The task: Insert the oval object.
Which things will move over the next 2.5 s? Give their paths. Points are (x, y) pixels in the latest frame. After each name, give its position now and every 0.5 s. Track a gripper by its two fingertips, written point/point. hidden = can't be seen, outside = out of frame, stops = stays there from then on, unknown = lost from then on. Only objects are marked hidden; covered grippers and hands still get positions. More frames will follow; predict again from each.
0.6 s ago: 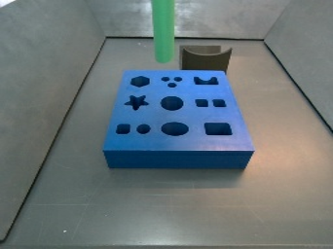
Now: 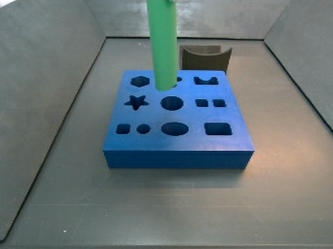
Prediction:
green oval peg: (163, 41) (162, 49) (159, 59) (158, 77) (166, 82) (176, 83)
gripper: outside (170, 14)/(146, 9) (162, 33)/(148, 24) (157, 62)/(153, 50) (166, 66)/(161, 54) (182, 67)/(175, 54)

